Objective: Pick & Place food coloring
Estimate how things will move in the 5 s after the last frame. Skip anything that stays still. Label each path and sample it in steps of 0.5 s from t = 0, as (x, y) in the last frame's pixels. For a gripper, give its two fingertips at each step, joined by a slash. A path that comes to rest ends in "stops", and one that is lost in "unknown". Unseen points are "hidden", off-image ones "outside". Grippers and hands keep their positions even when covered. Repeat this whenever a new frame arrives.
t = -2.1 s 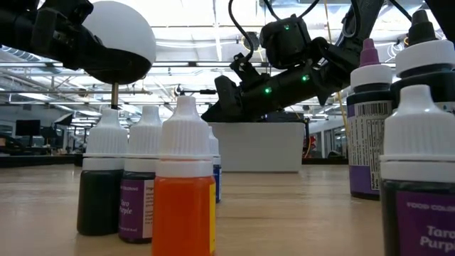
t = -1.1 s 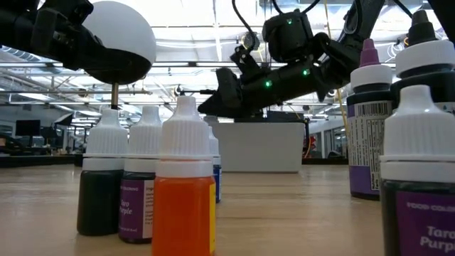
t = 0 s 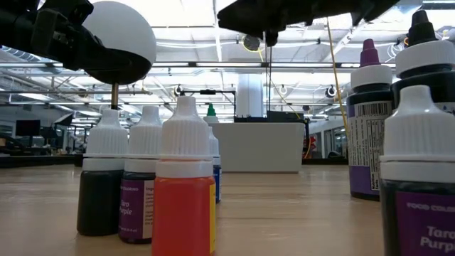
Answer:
robot's right gripper: (219, 14)/(221, 19) (221, 7)/(221, 7) outside outside outside outside outside outside/(314, 1) (366, 2)/(334, 30) (372, 12)/(337, 41) (370, 33)/(335, 61)

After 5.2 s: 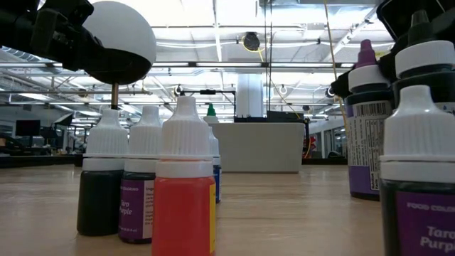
large purple food coloring bottle: (370, 124) (370, 124) (357, 88) (337, 41) (316, 24) (305, 24) (278, 42) (262, 62) (255, 69) (245, 72) (230, 84)
robot's right gripper: (366, 41)/(331, 68) (361, 50)/(332, 71) (343, 17)/(326, 34) outside outside outside (264, 13)/(263, 24) (253, 35)/(253, 43) (251, 54)/(253, 60) (233, 50)/(236, 55) (225, 71)/(230, 74)

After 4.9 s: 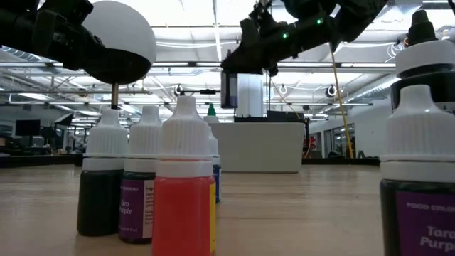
large purple food coloring bottle: (230, 81) (228, 92) (230, 102) (234, 110) (235, 118) (233, 129) (231, 134) (230, 139) stops
robot's right gripper: (225, 67)/(230, 70) (223, 83)/(228, 86) (222, 87)/(228, 90) (231, 95)/(236, 98) (229, 101)/(234, 103) (228, 114)/(234, 116) (227, 125)/(233, 127) (226, 129)/(232, 131) (225, 127)/(231, 129) (222, 122)/(231, 125) (224, 110)/(233, 114)

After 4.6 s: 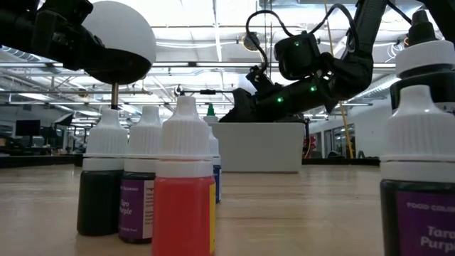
robot's right gripper: (222, 122)/(231, 125) (225, 102)/(234, 106) (231, 89)/(235, 91) (223, 76)/(223, 77) (217, 25)/(217, 25) outside outside outside outside outside outside

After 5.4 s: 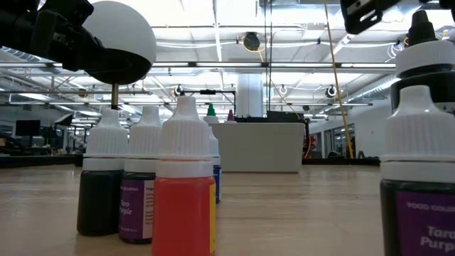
large black food coloring bottle: (426, 119) (426, 119) (426, 119) (426, 120) (425, 120) (421, 100) (415, 65) (386, 24) (352, 5) (316, 11) (277, 30)
robot's right gripper: outside outside outside outside/(357, 29) (431, 2)/(360, 46) (411, 18)/(373, 41) outside/(367, 2) outside outside outside (262, 1)/(260, 14)

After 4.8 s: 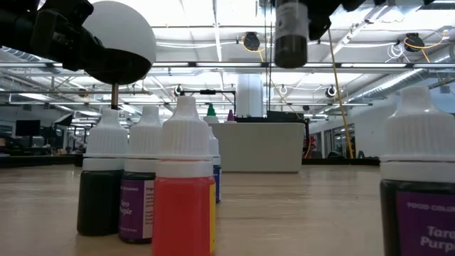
large black food coloring bottle: (291, 21) (257, 44) (235, 63) (234, 81) (232, 90) (231, 101) (225, 120) (229, 129) (230, 127) (227, 137) (227, 137)
robot's right gripper: outside (244, 13)/(244, 24) (223, 39)/(225, 47) (226, 63)/(230, 68) (228, 67)/(231, 71) (223, 85)/(227, 88) (218, 107)/(222, 109) (222, 115)/(227, 116) (224, 111)/(229, 114) (221, 124)/(226, 127) (221, 126)/(227, 128)

